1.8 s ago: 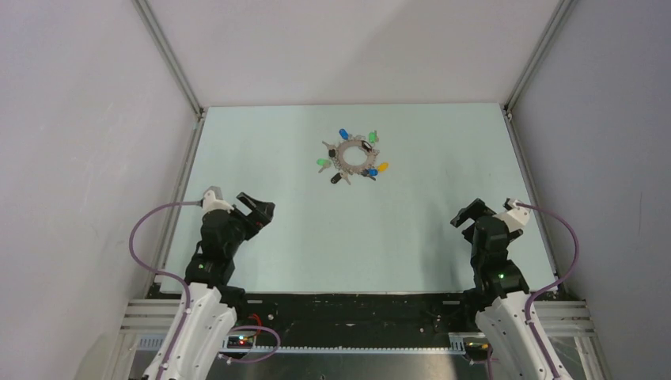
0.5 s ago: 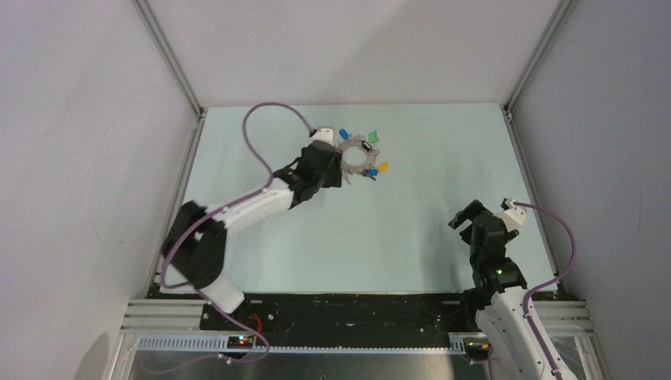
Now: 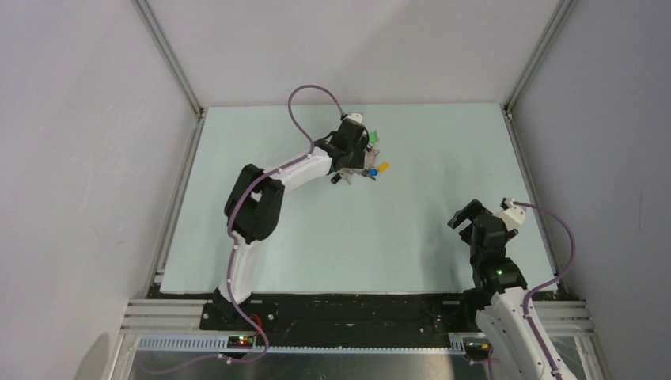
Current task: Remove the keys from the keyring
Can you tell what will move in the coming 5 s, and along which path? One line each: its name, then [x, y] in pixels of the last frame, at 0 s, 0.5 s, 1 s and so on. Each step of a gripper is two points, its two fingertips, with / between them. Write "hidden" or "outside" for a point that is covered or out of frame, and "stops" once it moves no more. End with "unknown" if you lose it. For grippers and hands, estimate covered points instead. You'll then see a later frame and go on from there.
large metal keyring with tagged keys: [354, 156] [354, 156] [356, 174] [358, 194] [353, 203] [347, 210] [341, 210] [342, 217] [343, 206] [359, 176] [365, 167]
robot's left gripper: [344, 160]/[359, 161] [339, 168]/[351, 169] [345, 172]/[345, 172] [346, 205]/[346, 205] [344, 195]/[344, 195] [337, 197]/[337, 197] [333, 196]/[333, 196] [335, 199]/[335, 199] [317, 187]/[331, 191] [304, 191]/[322, 200] [319, 180]/[332, 203]
robot's right gripper: [458, 214]/[482, 231] [458, 213]/[482, 231] [456, 213]/[481, 229] [448, 212]/[472, 225] [378, 236]/[400, 221] [356, 235]/[374, 209] [354, 218]/[359, 209] [341, 212]/[347, 200] [352, 205]/[353, 203] [374, 176]/[375, 174] [372, 175]/[373, 173]

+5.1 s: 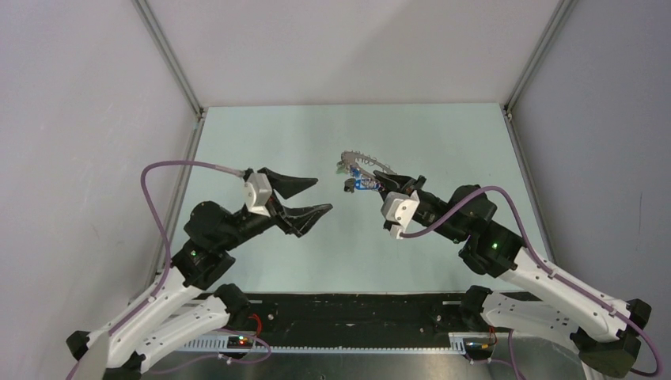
large metal keyring with tagged keys: [365, 168] [363, 169] [361, 172] [359, 180] [341, 201] [331, 220] [337, 221] [334, 239] [339, 240] [341, 227] [340, 243]
robot's left gripper: [320, 180]/[333, 203] [340, 178]/[349, 197] [348, 180]/[353, 190] [353, 184]/[353, 184] [338, 195]/[338, 195] [323, 206]/[323, 206] [323, 199]/[323, 199] [335, 216]/[335, 216] stops
robot's right gripper: [372, 175]/[373, 173] [369, 176]/[370, 174] [368, 176]/[368, 174] [366, 178]/[367, 175] [374, 220]/[384, 198] [372, 230]/[379, 215] [369, 223]/[376, 209] [354, 223]/[358, 213] [346, 224]/[349, 216] [342, 227]/[344, 218] [337, 223]/[339, 217]

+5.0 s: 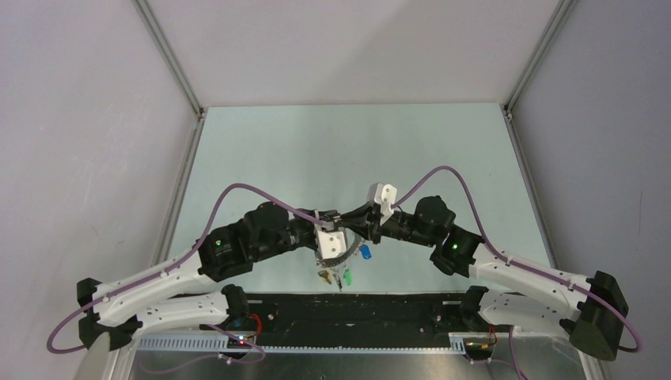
large metal keyring with tagged keys: [340, 244] [351, 234] [343, 237] [343, 237] [339, 230] [340, 221] [341, 211] [337, 209] [334, 210] [340, 206] [347, 203]
robot's left gripper: [337, 213]/[337, 213] [335, 210]/[335, 210] [340, 211]/[340, 211] [338, 211]/[338, 211] [338, 211]/[338, 211] [334, 207]/[334, 207] [336, 194]/[336, 194] [338, 176]/[338, 176] [340, 184]/[340, 184] stops
robot's right gripper: [337, 221]/[338, 218] [345, 215]/[345, 215] [353, 215]/[355, 211] [354, 221]/[359, 210] [340, 219]/[343, 210] [339, 215]/[339, 215] [345, 187]/[345, 187] [362, 167]/[369, 157] [353, 198]/[356, 186] [343, 197]/[346, 183] [343, 191]/[344, 187]

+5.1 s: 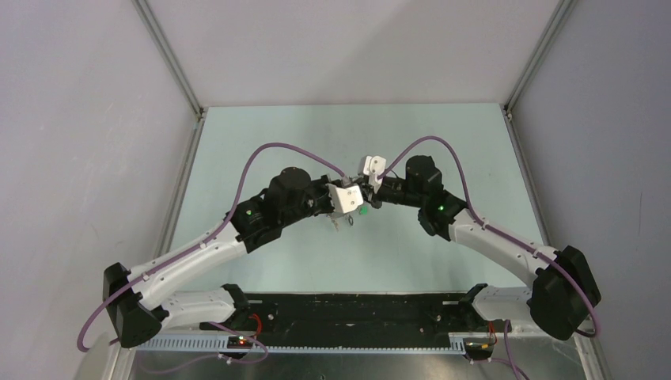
robot's right gripper: [344, 187]/[344, 187] [353, 180]/[353, 180] [355, 184]/[362, 170] [344, 194]/[348, 183] [342, 187]/[342, 186] [342, 187]/[342, 187] [348, 184]/[348, 184] [355, 182]/[356, 180] [358, 185]/[361, 178] [344, 192]/[347, 184] [341, 199]/[346, 184]

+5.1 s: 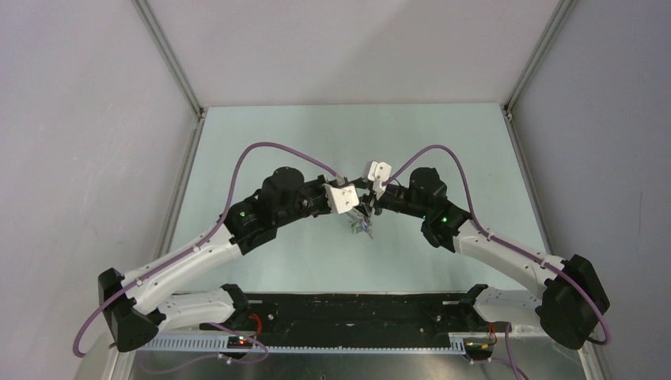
large metal keyring with tagged keys: [355, 206] [352, 204] [349, 202] [346, 205] [344, 208] [346, 210] [349, 212] [348, 214] [344, 214] [348, 208] [355, 203]
robot's right gripper: [342, 198]/[346, 185] [338, 201]/[342, 188] [338, 189]/[339, 188] [352, 187]/[353, 186] [351, 182]/[351, 182] [364, 181]/[372, 167] [361, 195]/[365, 185] [345, 200]/[347, 191] [344, 195]/[344, 195] [341, 189]/[341, 189] [356, 174]/[356, 174]

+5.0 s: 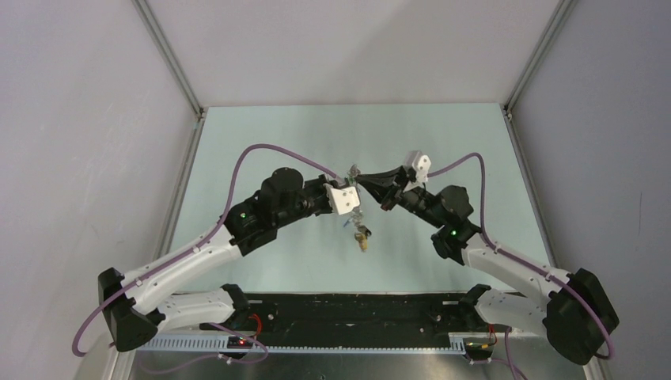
robot's right gripper: [357, 174]/[357, 174] [373, 181]/[379, 173] [369, 183]/[374, 175] [346, 194]/[349, 183] [343, 194]/[344, 185] [341, 194]/[341, 194] [348, 188]/[348, 188] [349, 178]/[349, 178] [342, 177]/[342, 177] [369, 177]/[369, 177] [376, 179]/[378, 176]

